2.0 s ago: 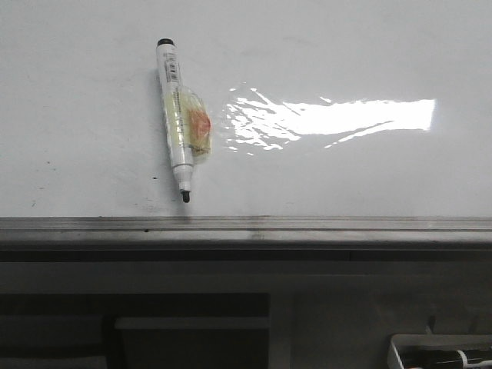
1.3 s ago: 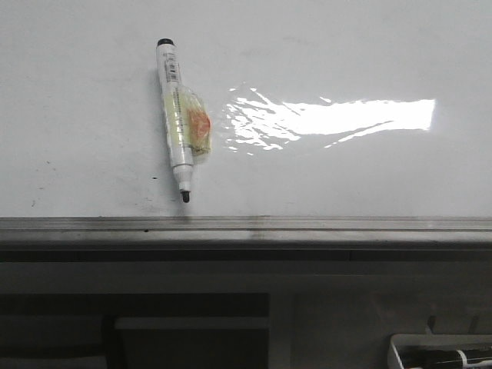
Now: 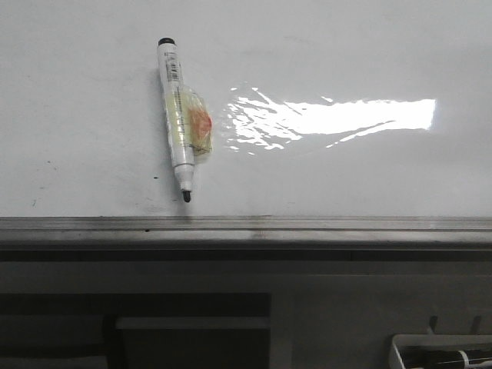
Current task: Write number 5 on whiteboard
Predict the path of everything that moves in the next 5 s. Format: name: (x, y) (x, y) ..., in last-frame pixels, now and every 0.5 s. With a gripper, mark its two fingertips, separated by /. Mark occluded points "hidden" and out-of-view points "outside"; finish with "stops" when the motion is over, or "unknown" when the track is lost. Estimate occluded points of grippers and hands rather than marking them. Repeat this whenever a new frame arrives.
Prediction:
white marker with taped red magnet: (176, 119) (176, 119) (174, 121) (184, 132) (198, 145) (211, 157) (209, 157) (223, 104) (252, 17) (285, 0) (319, 0)
left gripper: outside (149, 94)/(94, 117) (184, 149)/(181, 86) (190, 175)/(193, 102) (188, 193)/(186, 130) (187, 212)/(180, 157) (183, 215)/(176, 165) outside outside outside outside
right gripper: outside outside outside outside outside (181, 145)/(211, 142) (200, 133)/(227, 132) outside outside outside outside

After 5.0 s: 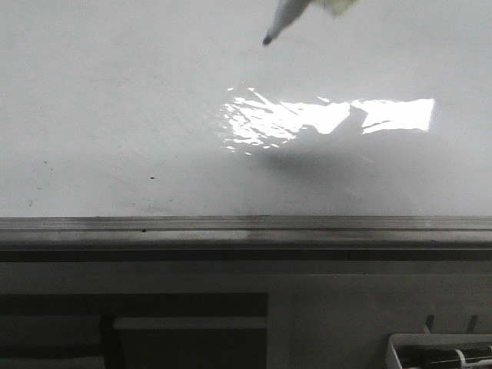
white marker with taped red magnet: (319, 0) (271, 48) (278, 40) (283, 72) (305, 87) (301, 96) (249, 85) (275, 41) (278, 50) (281, 43) (283, 43)
right gripper: outside (275, 20)/(296, 22) (282, 15)/(302, 17) (287, 48)/(307, 46) (311, 68)/(332, 64) (306, 76)/(327, 72) (250, 64)/(272, 60) (282, 17)/(302, 15) (283, 27)/(303, 25) (286, 20)/(306, 19) (288, 20)/(308, 19)

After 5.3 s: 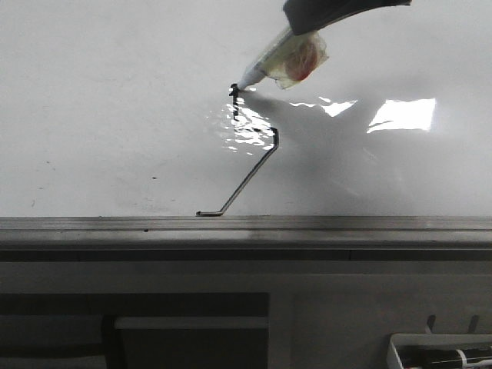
white marker with taped red magnet: (284, 42) (332, 39) (337, 15) (246, 56) (194, 94) (197, 93) (199, 85) (155, 65) (127, 67) (128, 90) (125, 98)
left gripper: outside outside outside (19, 131)/(58, 91) (81, 150)/(101, 103) (163, 177)/(158, 119) (170, 165)/(161, 121) (150, 127)/(131, 74) (139, 118)/(130, 59) (148, 130)/(152, 76) (179, 123)/(159, 66)
right gripper: (290, 21)/(310, 19) (342, 16)/(362, 14) outside (198, 58)/(231, 58) (201, 59)/(232, 58) (204, 60)/(235, 58) (218, 36)/(247, 32) outside outside outside outside

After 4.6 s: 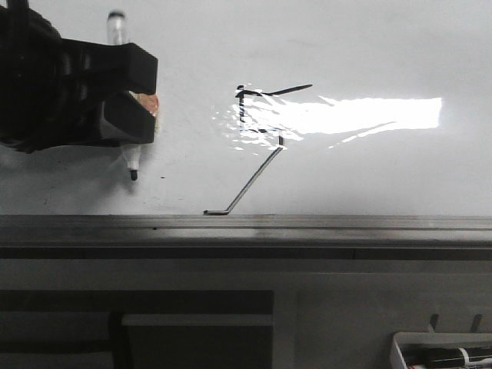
white marker with taped red magnet: (127, 95) (125, 98) (117, 98) stops
left gripper: (150, 131)/(153, 77) (186, 121)/(160, 63) outside outside outside outside outside outside outside outside outside

